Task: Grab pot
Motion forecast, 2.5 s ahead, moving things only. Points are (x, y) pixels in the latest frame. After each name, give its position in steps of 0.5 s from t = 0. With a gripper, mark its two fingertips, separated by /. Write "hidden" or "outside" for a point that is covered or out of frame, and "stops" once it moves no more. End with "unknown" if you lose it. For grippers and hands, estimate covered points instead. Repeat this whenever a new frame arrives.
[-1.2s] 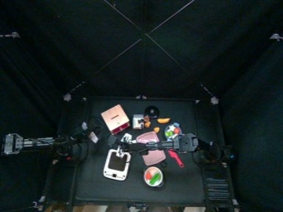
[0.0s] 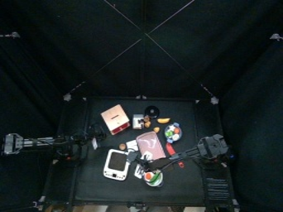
robot's left gripper: (109, 134)/(111, 139) (111, 140)/(111, 145) (112, 144)/(111, 149) stops
robot's right gripper: (134, 168)/(138, 160) (149, 174)/(153, 166) (152, 174)/(156, 167) (151, 173)/(155, 166) (154, 170)/(158, 162) (153, 169)/(156, 164)

